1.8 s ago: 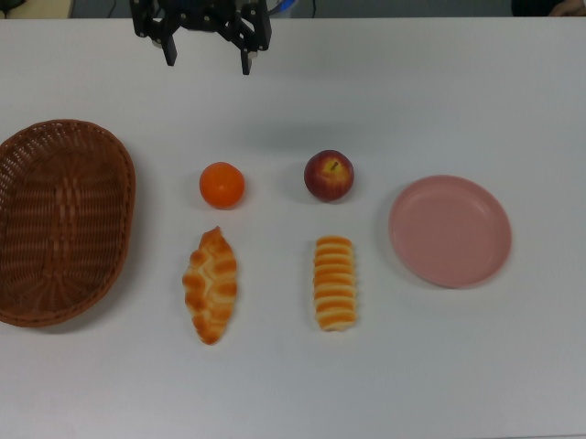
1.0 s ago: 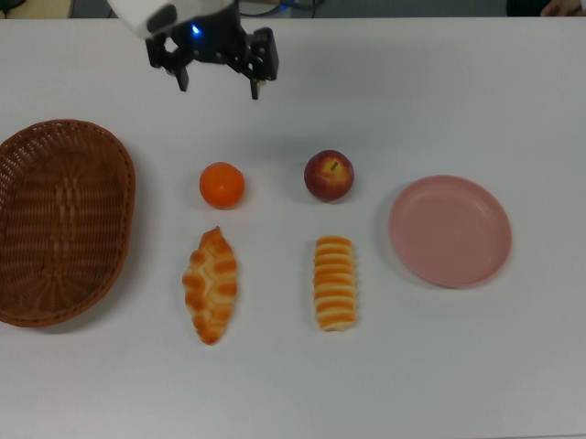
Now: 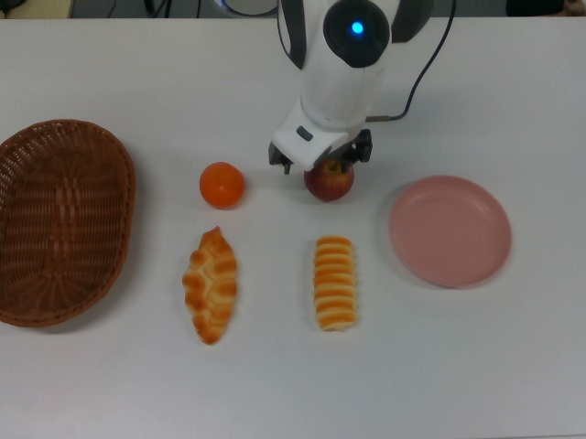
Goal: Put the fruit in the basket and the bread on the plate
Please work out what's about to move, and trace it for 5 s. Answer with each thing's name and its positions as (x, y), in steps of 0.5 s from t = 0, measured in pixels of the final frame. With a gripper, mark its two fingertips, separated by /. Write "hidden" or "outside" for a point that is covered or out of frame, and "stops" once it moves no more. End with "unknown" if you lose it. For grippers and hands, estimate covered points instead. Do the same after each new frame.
red apple: (329, 176) (329, 178) (331, 188) (331, 192) (330, 197) (259, 192) (94, 181) (40, 172) (50, 161) stops
gripper: (288, 170)/(341, 168) (296, 177)/(347, 175) (296, 164)/(348, 162) (300, 178)/(351, 178) (311, 190)/(356, 190) (266, 188)/(316, 194) (74, 166)/(128, 183) (22, 158)/(71, 171) (18, 148)/(73, 162) (78, 176)/(137, 188) (172, 248)/(228, 256)

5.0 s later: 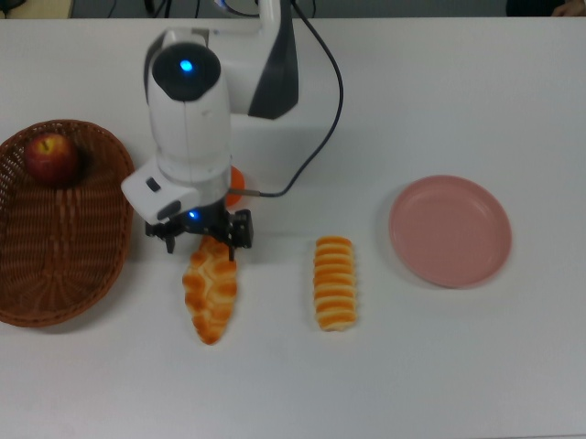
pointed braided bread: (211, 285) (209, 290) (230, 289) (338, 263) (439, 235) (470, 224) (458, 225) stops
gripper: (172, 248)/(228, 256) (190, 265)/(242, 271) (200, 269)/(225, 274) (331, 239)/(346, 240) (435, 211)/(450, 211) (457, 202)/(480, 202) (436, 193)/(487, 193) (395, 150)/(449, 158) (229, 159)/(287, 162) (216, 172)/(270, 172) (177, 171)/(230, 175)

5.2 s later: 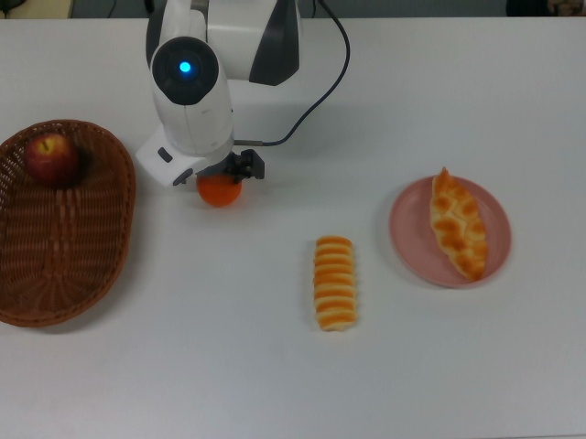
orange: (219, 183) (210, 184) (188, 182) (107, 178) (61, 212) (55, 221) (61, 227) stops
gripper: (185, 179)/(237, 182) (187, 180)/(239, 182) (182, 182)/(226, 185) (67, 154)/(116, 167) (30, 207)/(73, 223) (35, 207)/(84, 224) (132, 228)/(190, 238) (295, 236)/(353, 237) (333, 259)/(387, 261) (316, 268)/(373, 273) (307, 271)/(362, 276)

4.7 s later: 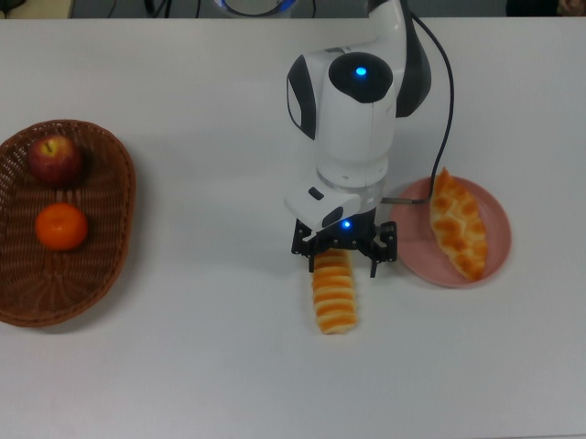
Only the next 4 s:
pointed braided bread: (459, 225) (459, 225) (459, 225) (459, 225) (459, 225) (459, 225) (464, 225) (472, 224) (472, 224)
striped rectangular bread: (333, 286) (330, 287) (329, 282) (336, 265) (353, 248) (408, 232) (435, 225) stops
pink plate: (450, 231) (450, 231) (450, 231) (450, 231) (450, 231) (450, 231) (455, 231) (461, 230) (461, 230)
gripper: (315, 269)/(371, 273) (297, 274)/(347, 280) (312, 278)/(337, 281) (251, 275)/(260, 278) (356, 243)/(363, 244) (391, 231)/(398, 231) (415, 219)/(436, 219) (389, 195)/(445, 198) (337, 129)/(402, 131)

